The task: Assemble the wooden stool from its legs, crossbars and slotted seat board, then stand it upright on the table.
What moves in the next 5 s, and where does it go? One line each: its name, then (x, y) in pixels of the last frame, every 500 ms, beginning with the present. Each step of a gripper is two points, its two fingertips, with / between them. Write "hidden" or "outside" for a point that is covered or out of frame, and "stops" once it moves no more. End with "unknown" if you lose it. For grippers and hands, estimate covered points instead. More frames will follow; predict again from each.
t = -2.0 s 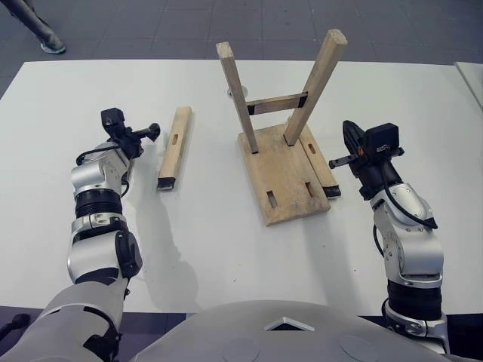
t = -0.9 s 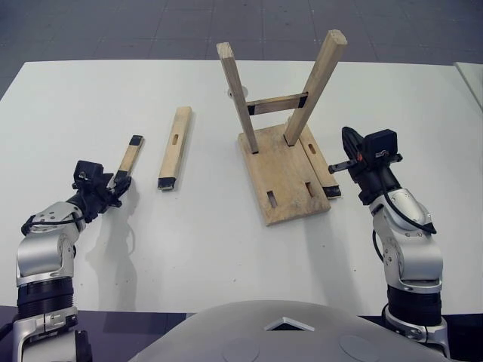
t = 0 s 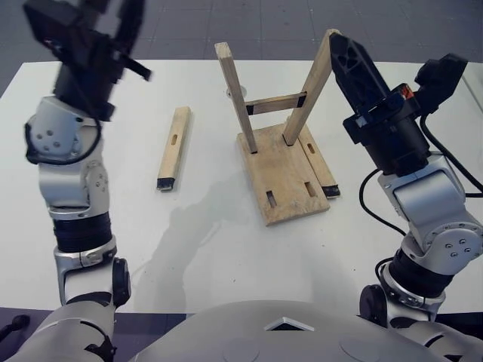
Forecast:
wooden seat board with two braced legs: (285, 142) (285, 142) (285, 142) (285, 142) (285, 142) (285, 142) (285, 142) (285, 142) (269, 136) (252, 130) (252, 130)
short wooden crossbar with black ends: (102, 0) (275, 34) (299, 40) (297, 41) (304, 46) (339, 119) (342, 128) (327, 127) (336, 130) (350, 134) (370, 141)
slotted wooden leg: (315, 156) (315, 156) (315, 156) (315, 156) (315, 156) (315, 156) (315, 156) (315, 156) (322, 157) (333, 159) (354, 167)
left gripper: (91, 0)/(137, 0) (234, 56)/(252, 74) (253, 63)/(268, 84) (252, 63)/(265, 84) (248, 65)/(263, 91) (218, 97)/(245, 135) (224, 112)/(255, 143) (223, 110)/(264, 130) (206, 105)/(251, 121) (188, 99)/(235, 113) (185, 85)/(227, 105)
right gripper: (331, 34)/(347, 38) (319, 4)/(340, 4) (307, 3)/(327, 5) (313, 6)/(328, 9) (320, 12)/(335, 13) (347, 99)/(361, 94) (349, 110)/(363, 105) (333, 110)/(345, 105) (342, 113)/(353, 108) (356, 117)/(368, 112) (386, 103)/(403, 99)

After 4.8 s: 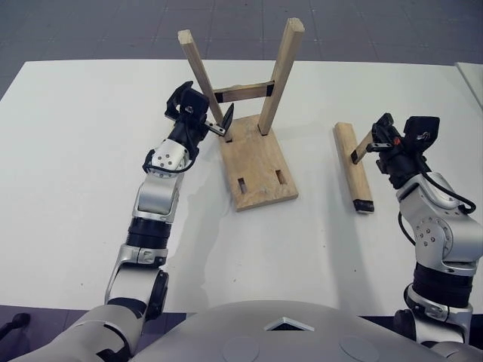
short wooden crossbar with black ends: (369, 141) (370, 141) (371, 141) (371, 141) (369, 143) (370, 143) (396, 109) (399, 38) (338, 17) (311, 36) (289, 59)
slotted wooden leg: (353, 167) (354, 168) (355, 169) (355, 169) (354, 170) (356, 170) (363, 134) (331, 73) (260, 67) (232, 75) (213, 88)
left gripper: (192, 81)/(233, 103) (176, 88)/(221, 106) (169, 95)/(214, 110) (164, 102)/(208, 116) (155, 109)/(200, 123) (138, 119)/(183, 127) (149, 128)/(181, 127) (208, 124)/(224, 121) (249, 110)/(267, 114) (253, 102)/(271, 110) (246, 110)/(262, 115)
right gripper: (374, 124)/(386, 118) (400, 79)/(423, 77) (383, 71)/(425, 72) (352, 105)/(404, 106) (346, 164)/(386, 165) (348, 187)/(377, 187) (357, 161)/(380, 164) (343, 132)/(363, 128) (303, 144)/(319, 129) (283, 149)/(298, 136) (279, 159)/(291, 144)

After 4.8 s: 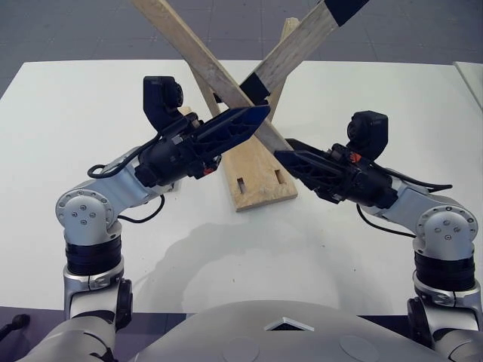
wooden seat board with two braced legs: (252, 130) (252, 130) (252, 130) (254, 126) (251, 115) (251, 110) (253, 108) stops
short wooden crossbar with black ends: (299, 46) (273, 78) (248, 109) (252, 126) (258, 115) (262, 113) (266, 114) (270, 115) (274, 120) (275, 124) (274, 127)
slotted wooden leg: (217, 79) (206, 102) (196, 124) (205, 138) (213, 124) (218, 119) (223, 118) (227, 117) (232, 119) (233, 123) (232, 126)
left gripper: (254, 104)/(270, 107) (234, 119)/(251, 128) (214, 134)/(231, 149) (219, 144)/(235, 159) (227, 132)/(239, 148) (231, 128)/(242, 144) (235, 126)/(245, 143) (239, 124)/(248, 142) (241, 126)/(250, 145) (240, 127)/(249, 148) (230, 133)/(240, 158)
right gripper: (273, 153)/(287, 139) (287, 168)/(296, 153) (300, 183)/(306, 167) (298, 186)/(305, 169) (290, 189)/(301, 173) (286, 179)/(298, 156) (282, 165)/(294, 133) (279, 152)/(291, 110) (304, 175)/(335, 147) (312, 175)/(350, 151) (314, 170)/(355, 148)

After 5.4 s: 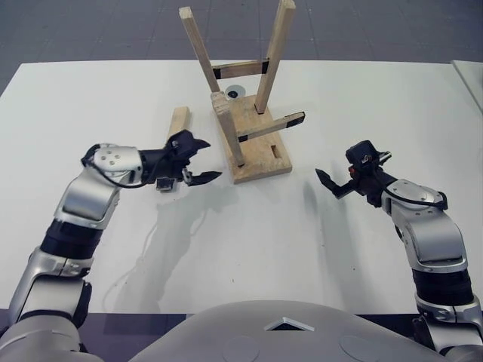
wooden seat board with two braced legs: (250, 105) (250, 105) (250, 105) (250, 105) (250, 105) (250, 105) (250, 105) (250, 105) (250, 105) (247, 113) (247, 116)
short wooden crossbar with black ends: (272, 127) (273, 127) (273, 127) (273, 127) (273, 127) (273, 127) (273, 127) (273, 127) (273, 127) (232, 140) (215, 143)
slotted wooden leg: (229, 127) (230, 127) (230, 127) (230, 127) (230, 127) (230, 127) (230, 127) (230, 127) (230, 127) (187, 124) (171, 119)
slotted wooden leg: (174, 148) (174, 148) (167, 144) (157, 63) (180, 19) (226, 32) (272, 45) (340, 2) (345, 108) (311, 126) (286, 133)
left gripper: (211, 145)/(222, 173) (148, 161)/(182, 164) (151, 162)/(170, 163) (144, 90)/(164, 89) (158, 53)/(179, 58) (186, 71)/(204, 89) (213, 88)/(229, 119) (182, 87)/(195, 109) (171, 136)/(209, 146) (172, 125)/(209, 138) (160, 117)/(200, 133)
right gripper: (315, 169)/(357, 147) (316, 170)/(358, 150) (321, 155)/(366, 137) (325, 71)/(359, 65) (304, 34)/(322, 29) (266, 52)/(276, 41) (229, 70)/(230, 53) (326, 0)/(341, 0) (309, 129)/(326, 121) (272, 152)/(285, 141) (250, 160)/(261, 144)

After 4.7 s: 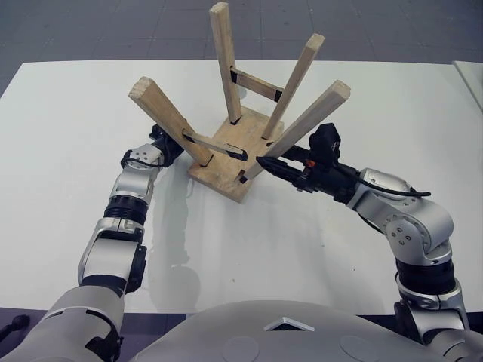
wooden seat board with two braced legs: (248, 118) (247, 116) (250, 109) (262, 97) (268, 91) (266, 90) (265, 91) (266, 94) (271, 90) (276, 84) (272, 85)
short wooden crossbar with black ends: (215, 146) (215, 141) (218, 132) (231, 115) (237, 107) (236, 106) (235, 108) (237, 111) (240, 107) (242, 101) (235, 100)
slotted wooden leg: (171, 121) (171, 118) (176, 110) (194, 92) (202, 84) (199, 83) (199, 85) (201, 89) (206, 84) (212, 76) (206, 76)
slotted wooden leg: (297, 130) (279, 135) (272, 134) (274, 123) (275, 115) (273, 112) (268, 112) (266, 113) (270, 110) (276, 106) (267, 107)
left gripper: (168, 121)/(205, 136) (156, 115)/(197, 131) (106, 45)/(169, 54) (147, 14)/(203, 49) (212, 32)/(246, 88) (233, 41)/(258, 97) (238, 44)/(256, 99) (241, 54)/(254, 107) (205, 33)/(250, 70) (148, 0)/(238, 14) (102, 0)/(202, 0)
right gripper: (256, 158)/(267, 144) (246, 161)/(256, 145) (244, 157)/(254, 141) (249, 144)/(262, 129) (252, 137)/(267, 123) (251, 135)/(266, 121) (249, 136)/(262, 121) (249, 138)/(262, 122) (254, 138)/(268, 121) (265, 133)/(285, 114) (278, 117)/(314, 88)

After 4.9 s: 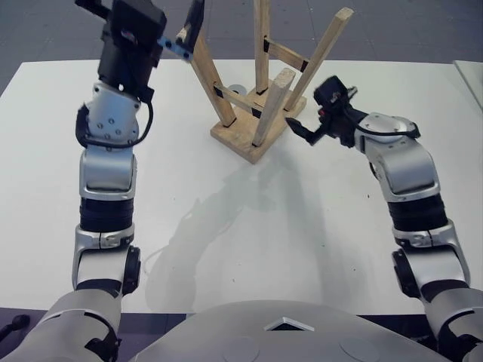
wooden seat board with two braced legs: (273, 84) (269, 92) (265, 100) (253, 102) (253, 104) (254, 102) (255, 99) (255, 99) (255, 101) (255, 113) (259, 121)
short wooden crossbar with black ends: (239, 100) (220, 98) (200, 95) (185, 90) (184, 91) (185, 88) (187, 84) (187, 84) (186, 88) (181, 99) (177, 94)
slotted wooden leg: (208, 77) (195, 72) (182, 67) (179, 61) (178, 63) (179, 61) (183, 57) (183, 57) (181, 59) (176, 75) (183, 104)
slotted wooden leg: (273, 106) (240, 108) (207, 109) (176, 110) (176, 112) (176, 109) (177, 104) (177, 104) (176, 108) (171, 117) (167, 90)
left gripper: (102, 0)/(202, 0) outside outside outside outside (113, 8)/(186, 8) (122, 0)/(165, 11) (143, 34)/(164, 59) (171, 87)/(183, 116) (192, 108)/(192, 121) (195, 80)/(192, 69)
right gripper: (285, 118)/(321, 91) (251, 109)/(287, 76) (216, 101)/(254, 61) (165, 92)/(202, 38) outside (277, 20)/(345, 2) (297, 30)/(345, 6) (289, 74)/(318, 41) (268, 121)/(287, 87) (272, 121)/(278, 100) (283, 82)/(294, 81)

